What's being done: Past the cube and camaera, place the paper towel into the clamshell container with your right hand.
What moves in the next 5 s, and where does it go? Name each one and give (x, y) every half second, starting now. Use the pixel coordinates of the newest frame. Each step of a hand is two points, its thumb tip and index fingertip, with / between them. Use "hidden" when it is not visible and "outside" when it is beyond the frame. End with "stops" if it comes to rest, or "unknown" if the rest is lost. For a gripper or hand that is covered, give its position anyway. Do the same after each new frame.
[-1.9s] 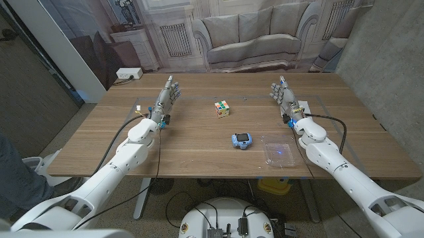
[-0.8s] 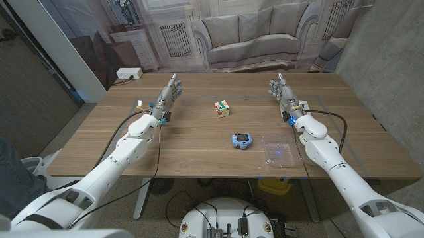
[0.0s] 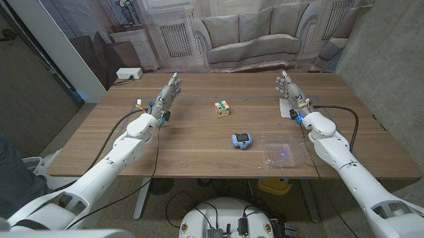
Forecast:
right robot hand: (284, 71)/(276, 79) (286, 71)/(282, 78) (288, 72)/(285, 78) (289, 73)/(289, 79) (288, 75)/(292, 80) (288, 77)/(293, 80) (288, 79)/(295, 80) (288, 81)/(296, 80) (287, 83)/(297, 80) (286, 86)/(298, 81) (284, 88)/(297, 82)

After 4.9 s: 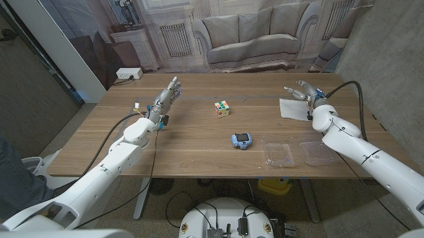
right robot hand: (284, 88)/(297, 82) (283, 89)/(296, 82) (282, 91)/(296, 83) (282, 94)/(296, 86) (282, 97)/(295, 89) (281, 99)/(295, 92) (281, 101)/(294, 94) (281, 103)/(294, 96) (280, 105)/(293, 98) stops

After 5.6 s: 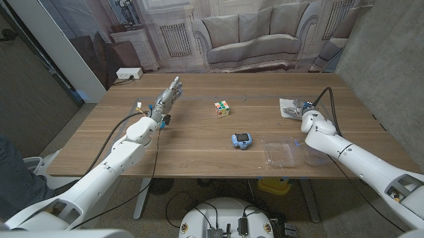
white paper towel: (295, 110) (294, 109) (294, 109) (294, 108) (294, 107) (294, 105) (294, 102) (295, 100) (296, 99) stops
right robot hand: (284, 110)/(294, 103) (285, 110)/(293, 104) (287, 109)/(293, 104) (288, 108)/(292, 104) (288, 107)/(292, 103) (289, 104)/(293, 100) (289, 101)/(293, 97) (290, 99)/(293, 95) (292, 97)/(295, 93) (294, 96)/(296, 92) (295, 94)/(296, 90)

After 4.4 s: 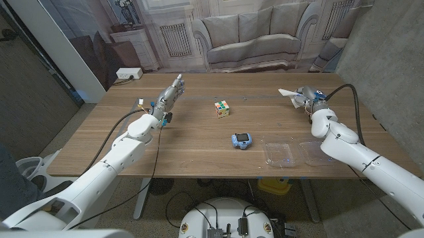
white paper towel: (296, 98) (296, 96) (297, 95) (297, 94) (296, 95) (296, 96) (296, 97) (296, 99) (296, 101) (295, 104) (294, 107)
right robot hand: (294, 97)/(296, 92) (295, 95)/(296, 90) (296, 93)/(296, 88) (296, 93)/(295, 88) (296, 94)/(294, 88) (296, 95)/(293, 90) (296, 97)/(293, 91) (296, 98)/(293, 93) (296, 101)/(292, 95) (296, 103)/(292, 97) (296, 106)/(291, 100)

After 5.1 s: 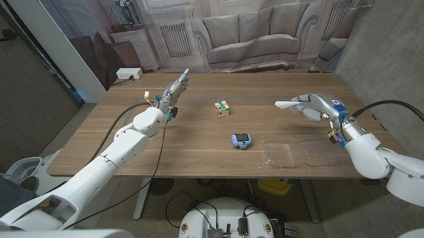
white paper towel: (293, 107) (293, 111) (293, 114) (296, 117) (300, 120) (303, 122) (306, 126) (309, 128) (311, 131) (312, 134) (310, 136)
right robot hand: (295, 106)/(291, 100) (295, 110)/(290, 105) (296, 114)/(291, 108) (299, 117)/(294, 111) (302, 119)/(299, 114) (306, 122)/(302, 117) (308, 126)/(305, 120) (311, 129)/(308, 123) (314, 132)/(311, 126) (313, 135)/(312, 130) (310, 137)/(311, 131)

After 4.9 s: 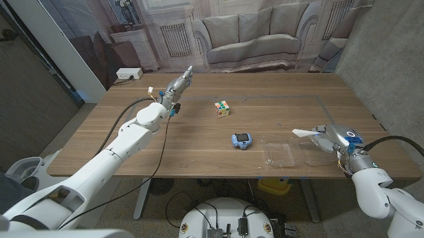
white paper towel: (311, 136) (309, 138) (308, 139) (307, 140) (309, 142) stops
right robot hand: (310, 137)/(311, 130) (307, 139)/(310, 132) (306, 140)/(309, 134) (305, 141)/(308, 136) (304, 142)/(308, 136) (302, 143)/(308, 136) (299, 143)/(308, 134) (297, 142)/(307, 132) (296, 140)/(307, 128) (296, 136)/(306, 123) (296, 131)/(305, 116)

